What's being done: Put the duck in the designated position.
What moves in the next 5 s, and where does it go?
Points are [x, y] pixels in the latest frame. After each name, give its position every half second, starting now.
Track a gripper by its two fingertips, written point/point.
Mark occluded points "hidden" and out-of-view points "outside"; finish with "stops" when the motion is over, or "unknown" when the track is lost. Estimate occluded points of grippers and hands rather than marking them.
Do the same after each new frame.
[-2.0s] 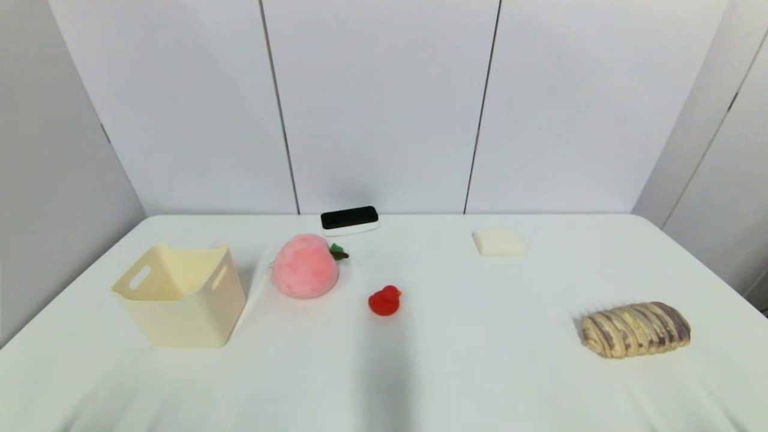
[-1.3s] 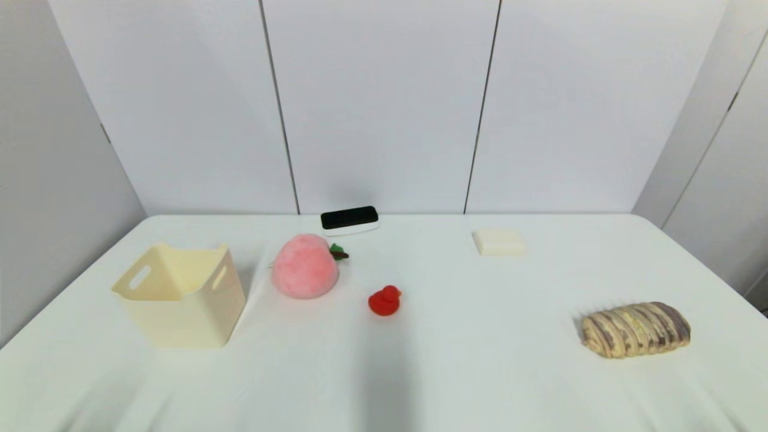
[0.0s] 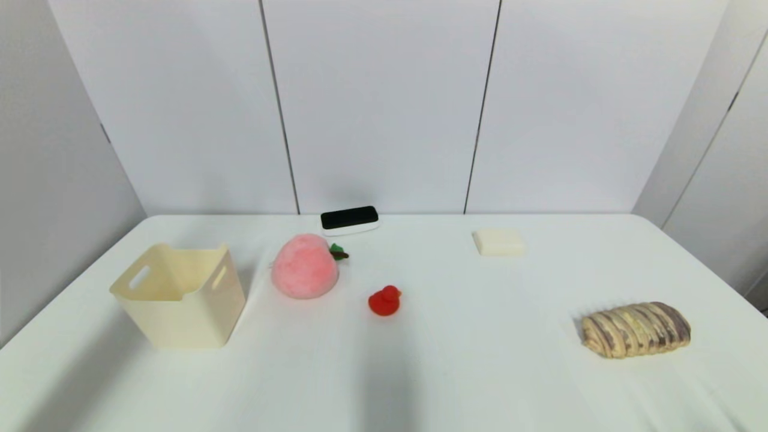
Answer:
robot's left gripper: outside [65, 15]/[143, 29] [291, 116]/[325, 172] [356, 209]/[356, 274] [378, 253]/[378, 313] [384, 270]/[388, 325] [384, 278]/[388, 330] [381, 280]/[386, 331] [378, 287]/[380, 312] [382, 303]/[382, 305] [382, 303]/[382, 304]

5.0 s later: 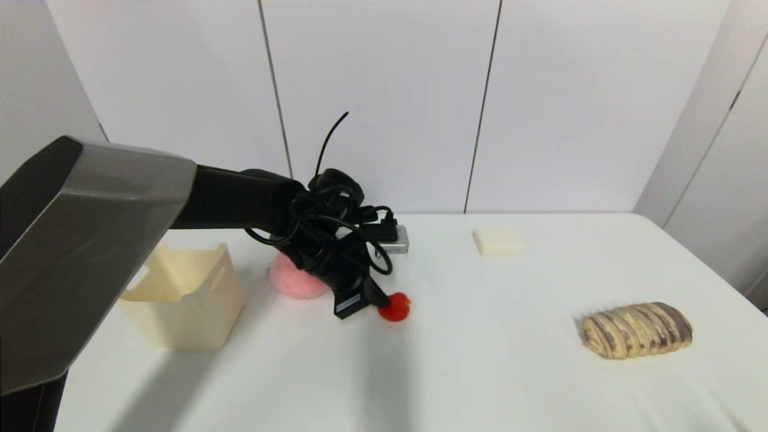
red toy duck: [394, 306] [395, 307] [395, 309] [396, 310] [397, 312] [394, 304] [330, 241] [266, 177] [202, 229] [139, 289] [128, 331]
robot's left gripper: [382, 303]/[382, 304] [379, 289]/[382, 314] [382, 280]/[386, 322] [390, 291]/[395, 339] [392, 300]/[395, 329] [393, 299]/[395, 320] [378, 258]/[382, 279] [277, 176]/[283, 195] [167, 187]/[175, 206] [139, 261]/[140, 287] [142, 369]/[135, 402]

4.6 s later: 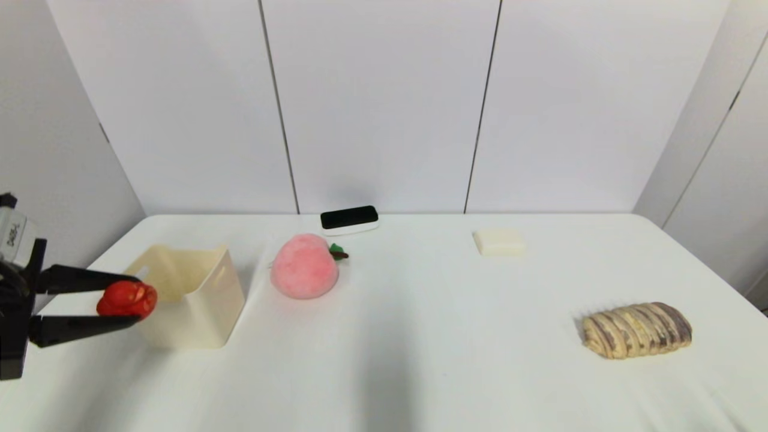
red toy duck: [126, 301] [128, 339] [130, 377] [134, 406] [146, 405] stops
robot's left gripper: [139, 286]/[139, 313] [141, 380]/[134, 414] [144, 391]/[139, 421] [147, 397]/[141, 426] [149, 381]/outside [119, 323]/[105, 402] outside/[6, 252] outside outside outside outside

